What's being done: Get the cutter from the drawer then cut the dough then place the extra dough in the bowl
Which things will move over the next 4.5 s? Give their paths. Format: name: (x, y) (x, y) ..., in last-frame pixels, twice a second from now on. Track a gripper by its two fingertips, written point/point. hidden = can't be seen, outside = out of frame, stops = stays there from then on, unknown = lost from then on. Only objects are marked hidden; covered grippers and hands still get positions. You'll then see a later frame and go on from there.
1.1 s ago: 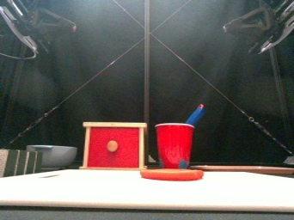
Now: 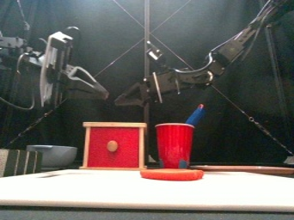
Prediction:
left gripper: (108, 94)/(106, 98) (110, 125)/(107, 129) (111, 128)/(108, 131) (110, 135)/(107, 139) (115, 135)/(105, 146) (119, 139)/(105, 153) (121, 144)/(110, 155) stops
right gripper: (115, 102)/(116, 104) (107, 118)/(108, 120) (106, 118)/(107, 121) (106, 123)/(108, 124) stops

